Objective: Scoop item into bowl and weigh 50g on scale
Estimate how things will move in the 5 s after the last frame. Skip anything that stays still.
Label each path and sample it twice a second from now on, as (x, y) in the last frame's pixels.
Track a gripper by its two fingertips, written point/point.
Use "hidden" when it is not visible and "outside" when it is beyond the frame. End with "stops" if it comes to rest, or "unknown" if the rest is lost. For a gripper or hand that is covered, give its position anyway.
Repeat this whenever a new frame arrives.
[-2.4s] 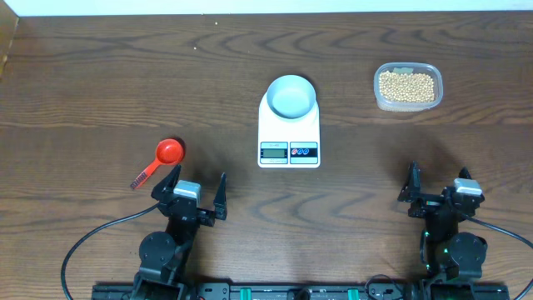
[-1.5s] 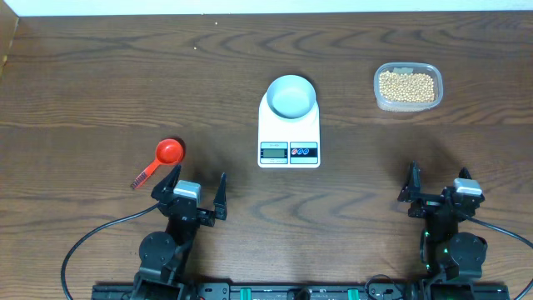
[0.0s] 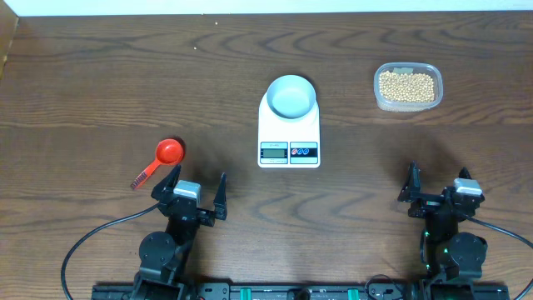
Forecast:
robot's left gripper: (181, 167)/(223, 176) (181, 167)/(223, 176) (181, 167)/(223, 176) (181, 167)/(223, 176) (181, 167)/(223, 176) (180, 167)/(223, 176) (181, 167)/(223, 176) (178, 167)/(220, 175) (161, 176)/(207, 181) (154, 140)/(202, 145) (160, 133)/(207, 140)

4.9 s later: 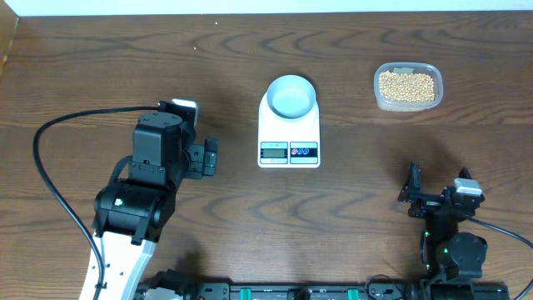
robot's left gripper: (160, 133)/(207, 140) (154, 134)/(201, 140) (119, 145)/(164, 145) (127, 160)/(166, 167) (130, 157)/(169, 162) (134, 159)/(169, 166) (133, 159)/(167, 167) (130, 160)/(164, 167) (128, 163)/(165, 170) (135, 166)/(164, 171) (146, 168)/(163, 172)

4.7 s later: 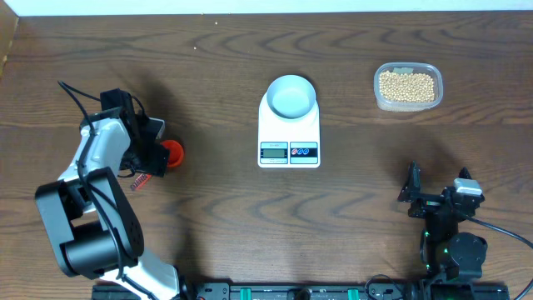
red measuring scoop: (162, 159) (162, 155) (157, 151) (156, 149) (153, 146) (146, 123) (172, 107) (182, 111) (181, 119) (182, 122) (191, 118)
robot's left gripper: (137, 165)/(162, 170) (147, 166)/(161, 169) (150, 163)/(156, 164) (151, 162)/(154, 163) (151, 160)/(153, 159) (147, 138)/(148, 137) (177, 124)/(178, 123) (186, 126)/(187, 126) (188, 130)/(189, 129) stops

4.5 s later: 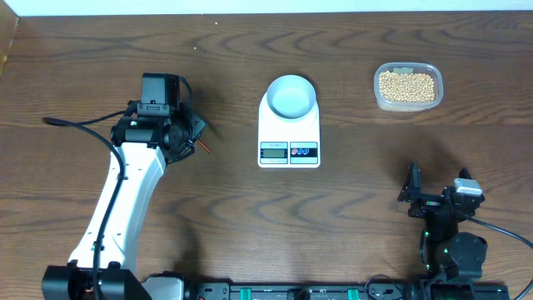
red measuring scoop: (182, 122) (191, 118) (201, 113) (210, 109) (221, 108) (232, 107) (241, 106) (242, 106) (242, 106) (244, 103) (245, 100)
robot's left gripper: (190, 130)/(191, 129) (192, 130)/(193, 129) (208, 132)/(208, 130) (227, 108)/(228, 106) (245, 109)/(246, 108) (251, 109)/(252, 108) (251, 109)/(252, 108) (251, 114)/(251, 112) (253, 113)/(253, 112) (254, 109)/(255, 108) (255, 109)/(256, 108)
robot's right gripper: (414, 164)/(461, 169) (414, 164)/(461, 169) (411, 162)/(455, 167) (407, 161)/(426, 170) (396, 164)/(416, 162) (375, 158)/(404, 143) (314, 142)/(344, 112) (265, 143)/(285, 113) (258, 134)/(271, 116) (258, 134)/(269, 119) (258, 130)/(266, 119)

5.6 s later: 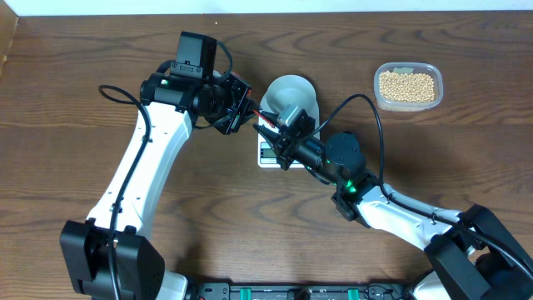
red measuring scoop: (247, 97) (247, 97) (244, 101) (241, 104) (287, 91) (346, 101) (356, 116) (380, 114) (410, 112) stops
robot's left gripper: (257, 108)/(258, 107) (257, 107)/(258, 106) (256, 107)/(257, 106) (248, 123)/(268, 90) (234, 109)/(263, 87) (208, 116)/(244, 98) (227, 113)/(239, 111) (263, 127)/(264, 128) (273, 132)/(274, 133) (282, 143)/(283, 143) (287, 148)/(289, 149)
robot's right gripper: (255, 125)/(262, 116) (253, 120)/(258, 112) (257, 113)/(257, 113) (258, 114)/(258, 114) (306, 107)/(306, 107) (362, 122)/(362, 122) (371, 135)/(371, 135) (389, 130)/(389, 130) (415, 127)/(415, 127) stops

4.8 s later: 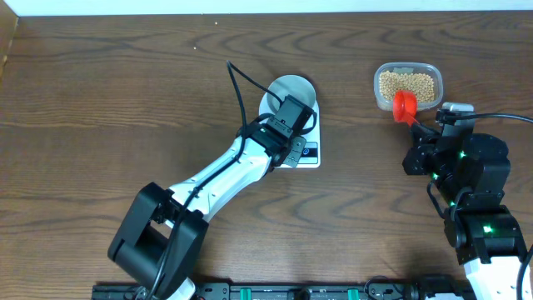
red measuring scoop: (408, 112) (408, 111) (408, 111) (407, 112) (408, 111) (410, 103) (413, 96) (412, 92) (408, 92) (411, 100) (404, 105)
robot's left gripper: (284, 143)/(285, 143) (290, 149)/(292, 150) (292, 149)/(293, 150) (293, 151)/(294, 151) (293, 152)/(294, 152) (284, 127)/(286, 127) (280, 131)/(281, 132) (279, 130)/(280, 131) (278, 133)/(279, 133) (278, 137)/(279, 138) (287, 153)/(288, 154)
robot's right gripper: (414, 126)/(414, 126) (414, 125)/(414, 125) (414, 125)/(414, 125) (414, 125)/(414, 125) (414, 125)/(414, 125) (416, 120)/(416, 120) (418, 113)/(418, 113) (417, 110)/(417, 110) (413, 109)/(413, 109) (417, 111)/(417, 111) (408, 113)/(408, 113)

